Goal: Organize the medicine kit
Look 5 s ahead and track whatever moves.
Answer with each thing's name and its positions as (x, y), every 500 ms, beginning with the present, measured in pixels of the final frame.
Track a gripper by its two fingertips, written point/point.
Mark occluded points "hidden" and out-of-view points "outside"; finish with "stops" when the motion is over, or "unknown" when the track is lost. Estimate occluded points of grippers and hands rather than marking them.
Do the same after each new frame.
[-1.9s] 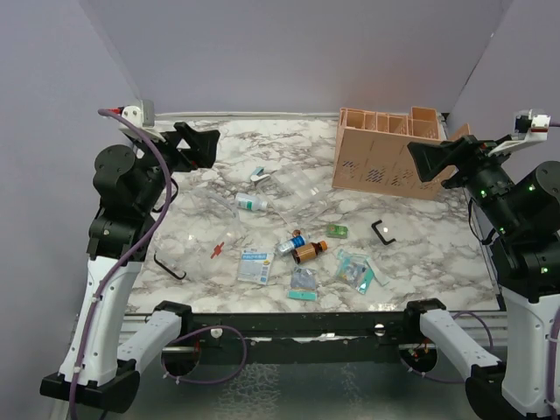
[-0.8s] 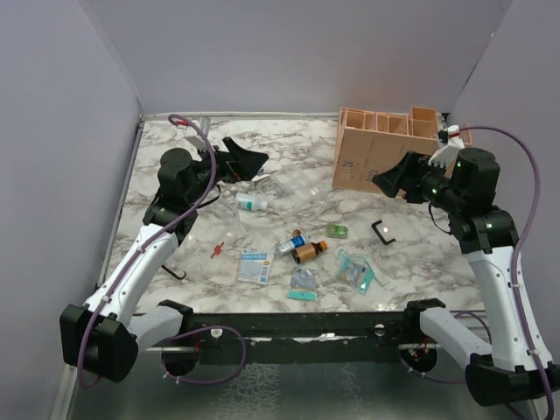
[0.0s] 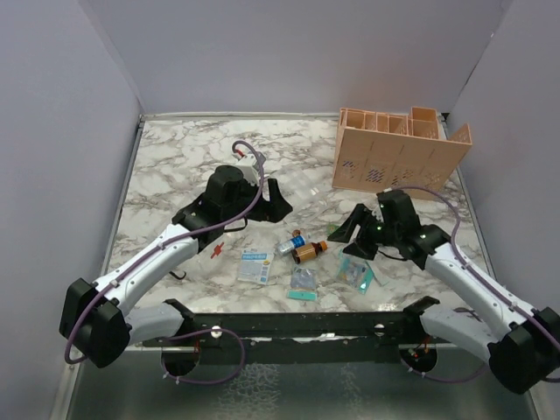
brown medicine bottle with orange cap: (309, 252) (309, 252) (309, 252) (308, 252) (308, 235) (282, 221) (249, 208) (220, 196) hidden hidden hidden
robot's left gripper: (269, 203)/(291, 207) (264, 208)/(286, 213) (261, 212)/(283, 217) (261, 215)/(286, 221) (275, 228)/(296, 230) (290, 228)/(301, 227) (274, 222)/(285, 220) (214, 216)/(225, 206) (204, 230)/(213, 219) (218, 232)/(226, 221) (223, 233)/(233, 221)
robot's right gripper: (331, 236)/(345, 248) (307, 241)/(323, 256) (307, 239)/(321, 254) (310, 243)/(318, 253) (307, 226)/(316, 234) (293, 211)/(302, 214) (285, 196)/(304, 200) (297, 188)/(318, 190) (290, 188)/(312, 189) stops

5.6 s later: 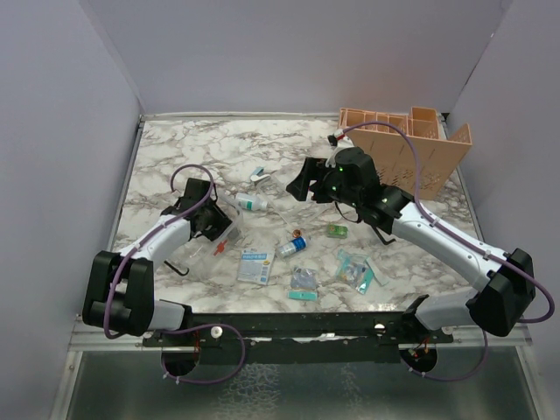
brown medicine bottle with orange cap: (229, 229) (229, 226) (229, 223) (230, 220) (234, 213) (234, 213) (234, 213) (234, 213) (234, 213) (234, 213) hidden
white bottle with green label: (252, 203) (252, 203) (252, 203) (252, 203) (258, 200) (258, 200) (258, 200) (258, 200) (264, 205) (273, 212) (285, 222)
clear first-aid box with red cross: (200, 232) (202, 231) (203, 229) (206, 223) (208, 211) stops
robot's left gripper: (226, 231)/(233, 225) (224, 226)/(234, 219) (213, 210)/(224, 205) (216, 194)/(227, 191) (222, 183)/(233, 179) (217, 193)/(227, 190) (211, 189)/(222, 186) (209, 185)/(221, 181) (207, 184)/(222, 179) (212, 178)/(232, 177) (261, 195)/(276, 209)
robot's right gripper: (288, 187)/(309, 187) (288, 188)/(309, 189) (288, 192)/(308, 193) (287, 203)/(307, 203) (289, 212)/(309, 211) (267, 205)/(278, 202) (264, 212)/(274, 210) (261, 209)/(274, 205) (261, 205)/(267, 203) (269, 210)/(275, 206) (290, 223)/(296, 219)

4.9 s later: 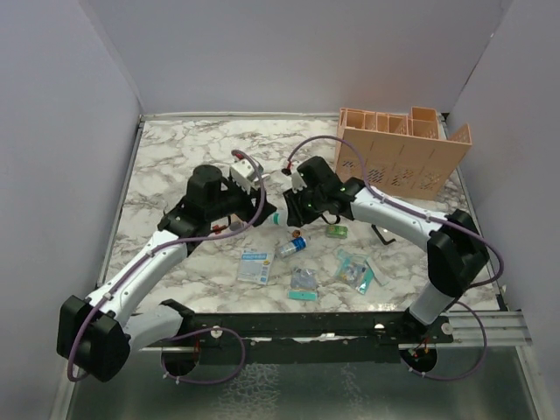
white bottle with green label: (281, 218) (292, 234) (292, 241) (283, 221) (273, 195) (249, 166) hidden (215, 205) hidden hidden hidden
robot's left gripper: (259, 193)/(275, 206) (281, 211)/(288, 236) (293, 231)/(294, 255) (294, 240)/(294, 254) (292, 229)/(295, 243) (245, 168)/(258, 171) (214, 185)/(223, 175) (213, 206)/(222, 197) (213, 215)/(224, 208) (217, 221)/(229, 214) (217, 221)/(232, 213)
robot's right gripper: (289, 223)/(295, 219) (305, 237)/(312, 234) (304, 245)/(310, 243) (301, 245)/(307, 242) (301, 217)/(318, 212) (313, 176)/(330, 177) (307, 180)/(324, 180) (305, 183)/(323, 182) (305, 185)/(322, 184) (306, 192)/(324, 191) (307, 194)/(324, 193)

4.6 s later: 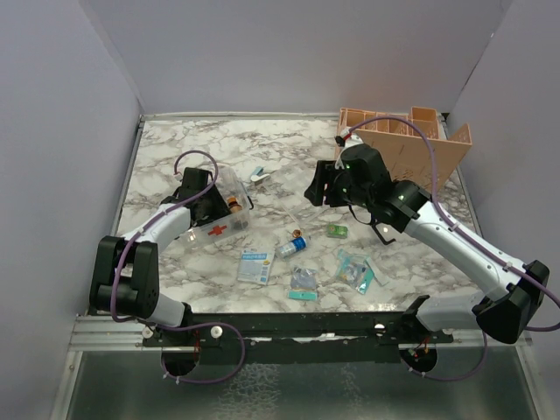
flat white and blue packet: (255, 266) (255, 266) (255, 266) (255, 266) (255, 266) (255, 266) (255, 266) (254, 266) (262, 256) (284, 231) (292, 201)
robot's left gripper: (217, 221)/(230, 213) (218, 221)/(231, 213) (223, 221)/(232, 215) (216, 201)/(235, 194) (198, 145)/(226, 145) (198, 141)/(232, 150) (203, 143)/(236, 150) (211, 143)/(243, 150) (220, 135)/(250, 141) (249, 147)/(271, 151) (278, 187)/(287, 191)
robot's right gripper: (307, 193)/(324, 192) (307, 194)/(324, 193) (307, 195)/(325, 193) (309, 194)/(327, 193) (302, 211)/(319, 210) (266, 252)/(280, 247) (267, 265)/(277, 264) (265, 263)/(276, 264) (265, 257)/(266, 258) (295, 229)/(297, 229) (307, 197)/(308, 197)

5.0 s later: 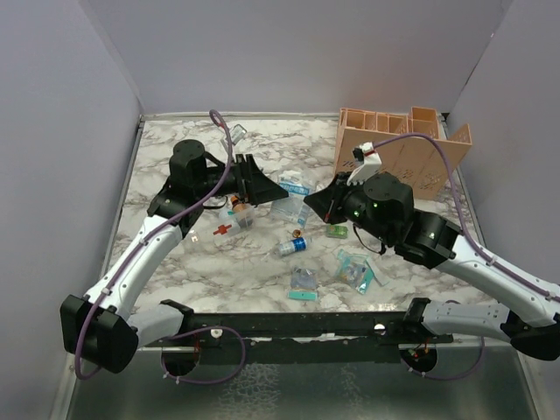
flat white and blue packet: (292, 200) (291, 194) (266, 173) (213, 184) (198, 215) (201, 220) stops
robot's left gripper: (278, 187)/(287, 191) (283, 186)/(283, 187) (257, 167)/(258, 167) (203, 180)/(204, 180) (192, 200)/(193, 200) (190, 211)/(191, 211) (185, 219)/(190, 218) (190, 220)/(202, 216) (196, 211)/(209, 207) (200, 212)/(204, 211) (200, 221)/(201, 220)
robot's right gripper: (307, 197)/(308, 197) (307, 192)/(308, 192) (310, 207)/(330, 210) (290, 206)/(310, 205) (289, 200)/(308, 199) (289, 199)/(307, 198) (287, 203)/(304, 201) stops

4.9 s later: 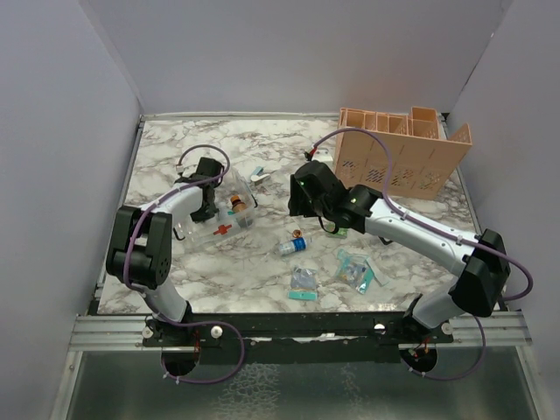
small clear bag with teal header: (303, 283) (303, 283) (303, 283) (303, 283) (303, 283) (303, 281) (298, 265) (287, 243) (284, 241) (271, 225) (251, 202)
robot's left gripper: (200, 220)/(201, 220) (198, 223)/(200, 222) (198, 199)/(202, 197) (201, 156)/(213, 153) (223, 173)/(238, 172) (241, 182)/(254, 182) (260, 210)/(271, 210) (276, 233)/(285, 233) (279, 231)/(281, 231) (279, 228)/(281, 229) (260, 205)/(263, 206)
robot's right gripper: (290, 204)/(308, 203) (292, 204)/(309, 203) (301, 214)/(319, 213) (313, 257)/(330, 253) (313, 278)/(329, 275) (306, 275)/(311, 275) (305, 258)/(308, 258) (294, 232)/(296, 233) (289, 230)/(296, 231) (289, 214)/(298, 213) (296, 216)/(308, 212)

